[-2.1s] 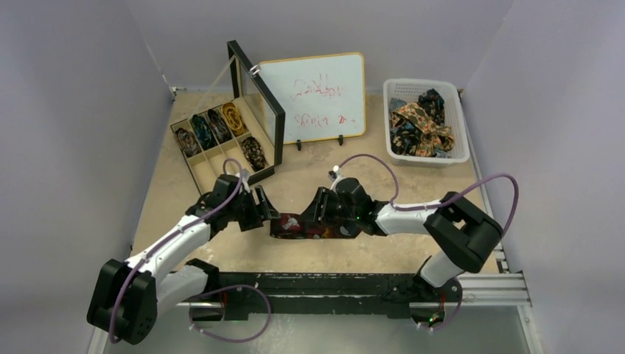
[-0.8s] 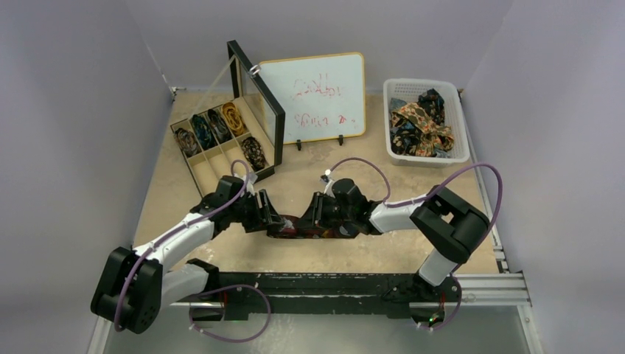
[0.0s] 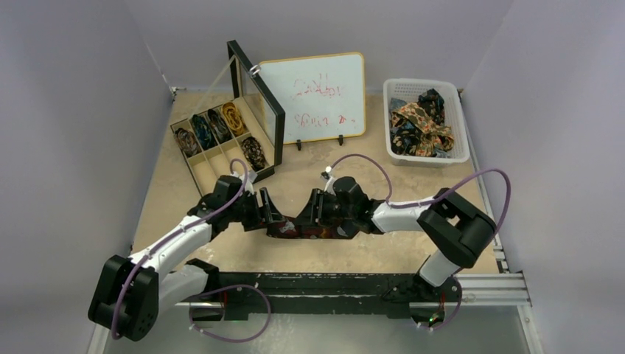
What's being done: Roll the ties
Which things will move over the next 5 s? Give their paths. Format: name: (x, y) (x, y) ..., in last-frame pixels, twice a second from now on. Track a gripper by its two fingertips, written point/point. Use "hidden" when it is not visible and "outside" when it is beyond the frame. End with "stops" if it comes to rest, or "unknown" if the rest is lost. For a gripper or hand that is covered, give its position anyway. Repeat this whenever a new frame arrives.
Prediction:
dark red patterned tie: (312, 226) (312, 226) (312, 226) (312, 226) (312, 226) (311, 225) (306, 221) (303, 217) (298, 212) (301, 212) (304, 212)
robot's left gripper: (269, 224)/(284, 218) (268, 223)/(283, 218) (268, 221)/(283, 216) (268, 225)/(283, 221) (272, 229)/(284, 222) (276, 228)/(281, 223) (269, 217)/(275, 214) (266, 212)/(273, 211) (262, 206)/(270, 205) (275, 206)/(283, 207) (291, 209)/(311, 214)
robot's right gripper: (294, 222)/(301, 224) (296, 226)/(300, 227) (295, 223)/(300, 224) (295, 222)/(299, 223) (294, 222)/(297, 223) (294, 223)/(298, 223) (291, 217)/(296, 218) (285, 217)/(290, 217) (304, 208)/(312, 209) (323, 199)/(330, 202) (329, 200)/(340, 205)

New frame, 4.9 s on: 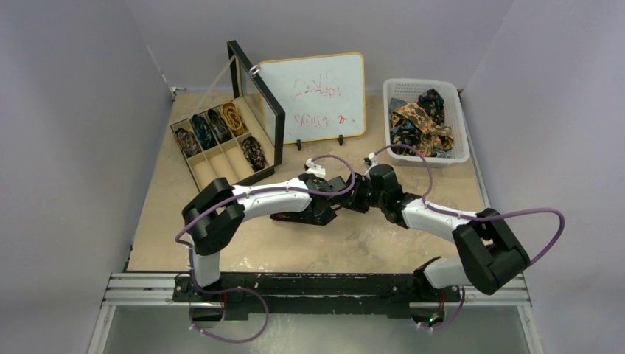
robot's left gripper: (285, 208)/(303, 212) (282, 190)/(306, 189) (261, 207)/(280, 200) (270, 205)/(285, 200) (277, 207)/(290, 203) (283, 212)/(292, 209) (284, 219)/(292, 215) stops
robot's right gripper: (331, 200)/(340, 203) (323, 200)/(333, 204) (303, 208)/(312, 211) (304, 208)/(308, 209) (305, 209)/(310, 210) (305, 215)/(309, 216) (306, 216)/(312, 218) (304, 211)/(308, 212) (303, 203)/(310, 204) stops

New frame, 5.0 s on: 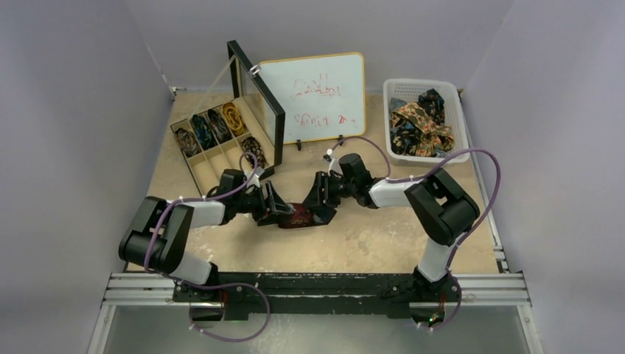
dark red patterned tie: (306, 215) (306, 215) (306, 215) (306, 218) (304, 217) (298, 210) (295, 208) (294, 207) (293, 206) (299, 205) (304, 204)
robot's left gripper: (283, 219)/(293, 211) (283, 219)/(293, 211) (282, 221)/(293, 213) (286, 225)/(296, 215) (291, 220)/(298, 216) (282, 211)/(290, 209) (281, 213)/(289, 211) (279, 214)/(287, 211) (276, 206)/(286, 206) (284, 203)/(294, 205) (296, 205)/(314, 211)
robot's right gripper: (302, 205)/(310, 206) (304, 205)/(311, 206) (305, 209)/(308, 210) (306, 212)/(309, 213) (306, 212)/(311, 213) (310, 210)/(316, 210) (307, 202)/(311, 202) (312, 215)/(314, 215) (310, 217)/(313, 218) (322, 204)/(325, 205) (333, 204)/(339, 206)

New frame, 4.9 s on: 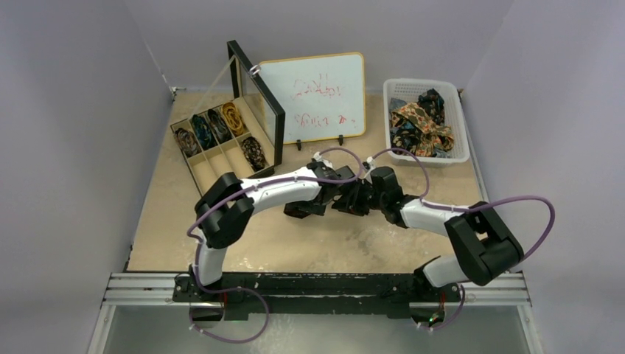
dark red patterned tie: (304, 204) (306, 204) (309, 203) (309, 203) (311, 206) (312, 208) (312, 209) (311, 213) (310, 219) (310, 224) (309, 226)
robot's left gripper: (291, 205)/(308, 210) (305, 201)/(326, 207) (276, 198)/(300, 197) (277, 208)/(297, 202) (289, 210)/(304, 202) (295, 211)/(309, 203) (302, 208)/(312, 203) (302, 215)/(311, 205) (304, 220)/(313, 210) (304, 223)/(311, 215) (304, 225)/(314, 215)
robot's right gripper: (333, 206)/(338, 208) (332, 201)/(341, 206) (321, 194)/(333, 198) (316, 195)/(326, 197) (320, 204)/(326, 205) (321, 206)/(326, 207) (320, 207)/(325, 208) (317, 213)/(322, 214) (317, 218)/(321, 220) (317, 225)/(321, 228) (317, 225)/(320, 229)

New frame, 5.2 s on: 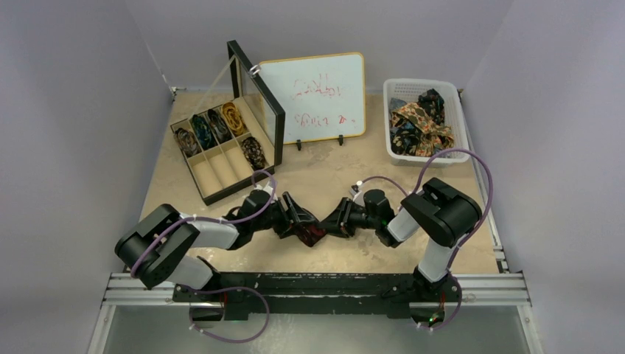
dark red patterned tie: (309, 227) (310, 228) (311, 223) (285, 198) (251, 175) (240, 160) (234, 155) (234, 157) (236, 159) stops
robot's left gripper: (304, 227)/(314, 218) (307, 227)/(312, 223) (307, 222)/(313, 218) (284, 196)/(291, 192) (244, 171)/(252, 166) (236, 157)/(244, 153) (231, 155)/(239, 152) (230, 158)/(238, 154) (234, 164)/(242, 160) stops
robot's right gripper: (317, 225)/(320, 230) (317, 226)/(320, 230) (317, 212)/(323, 217) (329, 195)/(337, 199) (332, 194)/(342, 197) (333, 195)/(347, 196) (334, 200)/(348, 200) stops

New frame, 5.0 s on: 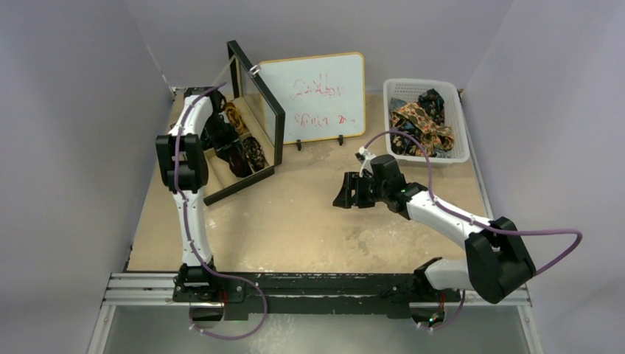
robot's left gripper: (235, 164)/(245, 159) (231, 163)/(249, 153) (233, 161)/(244, 155) (234, 162)/(244, 158) (229, 159)/(246, 150) (234, 160)/(243, 156) (230, 161)/(248, 151) (219, 145)/(241, 132) (222, 166)/(243, 155) (248, 195)/(271, 190) (235, 188)/(262, 181)
robot's right gripper: (334, 203)/(348, 202) (334, 203)/(348, 202) (334, 204)/(347, 202) (334, 205)/(347, 204) (334, 205)/(347, 204) (334, 205)/(347, 204) (333, 204)/(347, 203) (336, 192)/(357, 191) (351, 159)/(377, 162) (328, 176)/(348, 181) (361, 137)/(386, 145)

